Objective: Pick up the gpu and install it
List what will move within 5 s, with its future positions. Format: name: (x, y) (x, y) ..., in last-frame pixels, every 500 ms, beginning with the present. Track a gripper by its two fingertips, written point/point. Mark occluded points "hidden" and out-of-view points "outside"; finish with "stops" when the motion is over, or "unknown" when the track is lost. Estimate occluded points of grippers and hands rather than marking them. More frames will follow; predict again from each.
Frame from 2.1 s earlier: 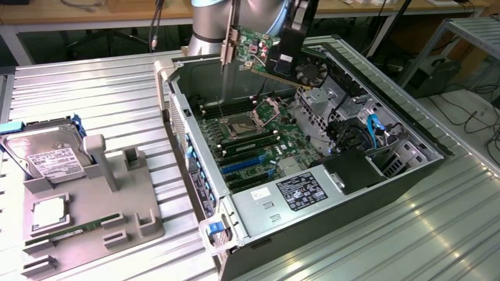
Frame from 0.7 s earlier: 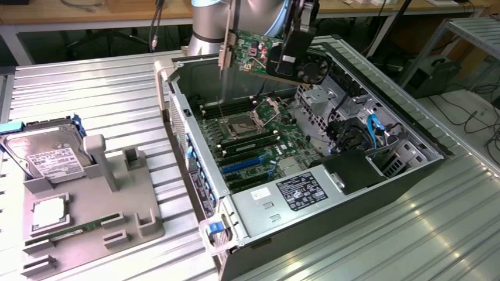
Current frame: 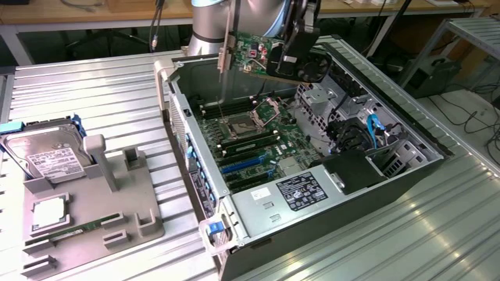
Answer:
gripper: (284, 65)/(284, 72) (283, 65)/(285, 72) (283, 65)/(285, 72) (282, 65)/(285, 72) (282, 65)/(286, 72) (282, 65)/(286, 72) (283, 67)/(288, 74) (286, 67)/(291, 74) stops

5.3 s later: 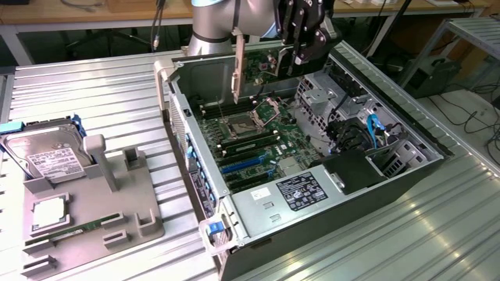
graphics card: (281, 62) (281, 63) (281, 64) (281, 65) (281, 66) (278, 69) (276, 72) (276, 73) (275, 75) (274, 77) (273, 79)
gripper: (287, 65)/(293, 72) (287, 66)/(293, 73) (287, 66)/(293, 73) (286, 67)/(292, 74) (286, 68)/(292, 75) (285, 71)/(291, 78) (282, 74)/(288, 81) (282, 76)/(287, 82) (281, 77)/(287, 84) (280, 79)/(286, 86) (280, 81)/(285, 88)

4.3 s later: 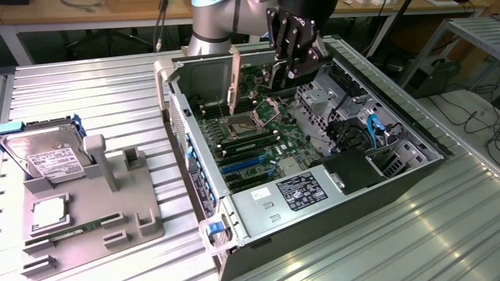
graphics card: (274, 76) (274, 78) (273, 81) (271, 84) (270, 87) (269, 88) (268, 90) (268, 91) (267, 93) stops
gripper: (281, 78)/(286, 85) (280, 80)/(286, 87) (279, 83)/(285, 89) (279, 85)/(284, 91) (278, 87)/(283, 94) (277, 89)/(283, 96) (277, 91)/(282, 97) (276, 92)/(282, 99) stops

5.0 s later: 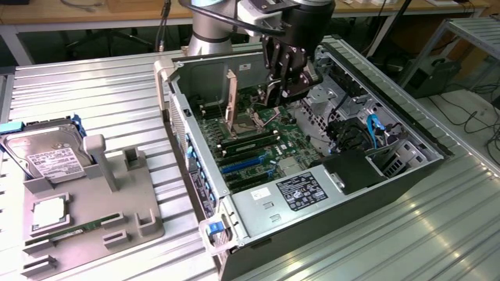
graphics card: (266, 95) (264, 102) (261, 109) (258, 116) (256, 121) (255, 124) (253, 126) (252, 128) (251, 131) stops
gripper: (275, 95)/(281, 102) (275, 98)/(280, 104) (272, 104)/(278, 111) (265, 116)/(269, 123) (263, 121)/(268, 127) (264, 123)/(268, 130) (262, 125)/(266, 132) (260, 128)/(265, 135) (259, 131)/(263, 137) (259, 133)/(262, 139) (259, 135)/(262, 142)

